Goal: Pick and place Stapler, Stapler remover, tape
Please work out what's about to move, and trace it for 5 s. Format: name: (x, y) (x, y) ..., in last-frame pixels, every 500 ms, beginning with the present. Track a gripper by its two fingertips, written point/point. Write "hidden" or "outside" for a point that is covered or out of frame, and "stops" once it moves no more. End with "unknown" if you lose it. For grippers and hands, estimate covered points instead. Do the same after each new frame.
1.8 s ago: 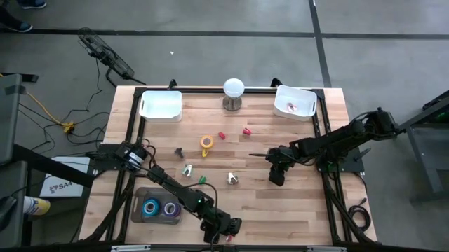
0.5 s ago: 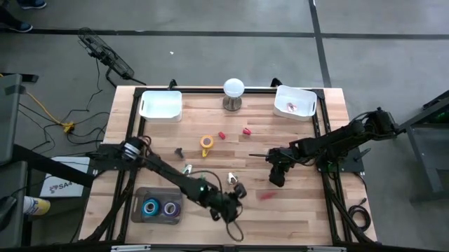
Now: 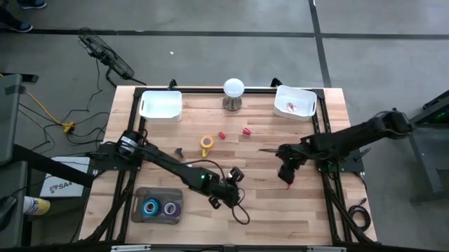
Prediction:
robot's left gripper: (238, 187)/(238, 187) (239, 158)/(239, 158) (219, 125)/(219, 125) (205, 109)/(205, 109) (199, 108)/(199, 108) stops
robot's right gripper: (280, 175)/(282, 171) (289, 168)/(292, 167) (290, 163)/(293, 162) (302, 161)/(303, 160) (296, 173)/(302, 174) (290, 176)/(300, 177) (285, 176)/(295, 178) (288, 176)/(295, 178) (290, 177)/(293, 178) (289, 177)/(292, 178) (279, 171)/(281, 171)

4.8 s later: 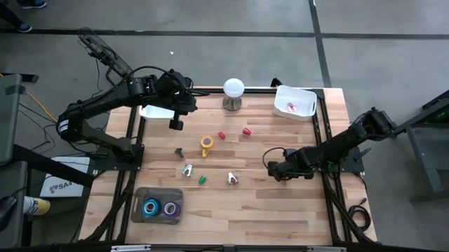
red mini stapler: hidden hidden (248, 109) (239, 97) (236, 92) (231, 92) (225, 91) (223, 90) stops
robot's left gripper: (197, 108)/(197, 108) (199, 106)/(199, 106) (204, 101)/(204, 101) (211, 91)/(213, 95) (227, 90)/(228, 98) (232, 89)/(232, 97) (232, 91)/(232, 100) (232, 91)/(232, 100) (232, 94)/(232, 97) (232, 95)/(232, 96) (230, 90)/(230, 92)
robot's right gripper: (283, 174)/(285, 174) (264, 157)/(266, 156) (247, 115)/(248, 113) (237, 98)/(237, 96) (234, 93)/(233, 91) (231, 92)/(231, 89) (223, 92)/(222, 89) (221, 90)/(221, 88) (221, 92)/(221, 89) (222, 93)/(221, 88) (227, 91)/(227, 81)

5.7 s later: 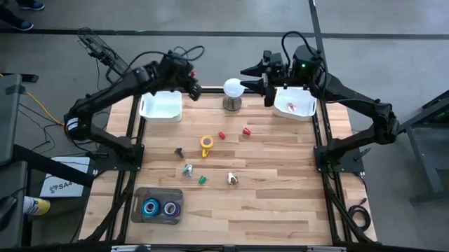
red mini stapler: (192, 75) hidden hidden hidden hidden hidden hidden (166, 104) stops
robot's left gripper: (194, 79)/(195, 80) (173, 93)/(174, 94) (167, 108)/(169, 108) (162, 106)/(165, 106) (162, 106)/(167, 106) (165, 99)/(170, 100) (168, 96)/(172, 97) stops
robot's right gripper: (240, 84)/(240, 74) (240, 83)/(241, 74) (240, 82)/(241, 72) (240, 84)/(241, 75) (241, 86)/(241, 78) (244, 90)/(247, 81) (245, 117)/(247, 109) (250, 129)/(253, 122) (244, 134)/(247, 127) (244, 138)/(246, 131) (244, 136)/(246, 131)

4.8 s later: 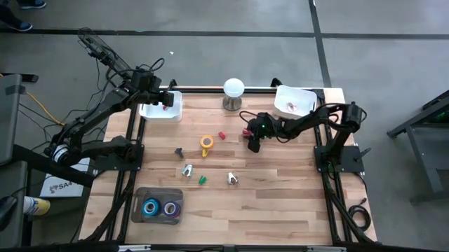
red staple remover: (247, 131) (246, 132) (243, 134) (234, 122) (223, 108) (219, 104) (218, 106) stops
robot's left gripper: (169, 96)/(173, 97) (169, 96)/(173, 97) (170, 97)/(175, 99) (184, 97)/(186, 99) (199, 98)/(199, 103) (205, 98)/(206, 108) (214, 100)/(214, 112) stops
robot's right gripper: (244, 137)/(246, 130) (244, 134)/(245, 132) (241, 136)/(242, 134) (232, 125)/(232, 123) (220, 109)/(221, 108) (218, 107)/(218, 105) (217, 109)/(217, 107) (217, 110)/(217, 108) (217, 110)/(217, 108) (215, 108)/(215, 106) (213, 108)/(213, 106)

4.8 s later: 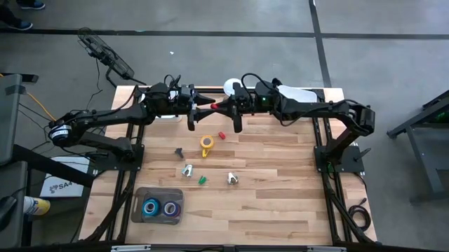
red staple remover: (215, 106) (215, 106) (215, 106) (216, 107) (218, 108) (218, 109) (218, 111) (220, 120) (221, 130) (237, 153) (257, 179)
robot's right gripper: (213, 109)/(214, 107) (213, 108)/(213, 106) (214, 110)/(214, 108) (214, 110)/(214, 108) (214, 112)/(214, 106) (213, 112)/(214, 107) (214, 112)/(214, 107) (214, 113)/(214, 107) (215, 114)/(215, 109) (217, 118)/(217, 113) (230, 129)/(231, 125)

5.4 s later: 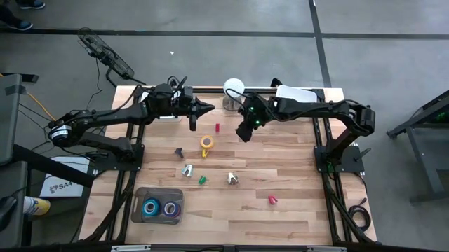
red staple remover: (272, 200) (272, 200) (272, 200) (272, 200) hidden hidden hidden hidden (226, 132) (220, 119) (215, 116)
robot's left gripper: (215, 108)/(215, 108) (214, 108)/(215, 110) (213, 115)/(213, 123) (213, 120)/(212, 128) (213, 120)/(212, 128) (213, 121)/(211, 129) (212, 121)/(211, 129) (212, 121)/(209, 130) (212, 118)/(208, 126) (213, 107)/(211, 115) (213, 106)/(212, 114)
robot's right gripper: (236, 131)/(239, 127) (259, 156)/(265, 150) (269, 189)/(278, 183) (269, 197)/(278, 192) (269, 203)/(278, 197) (274, 202)/(279, 199) (264, 195)/(266, 193) (233, 162)/(234, 161) (223, 134)/(224, 132) (220, 120)/(221, 118) (211, 118)/(211, 115)

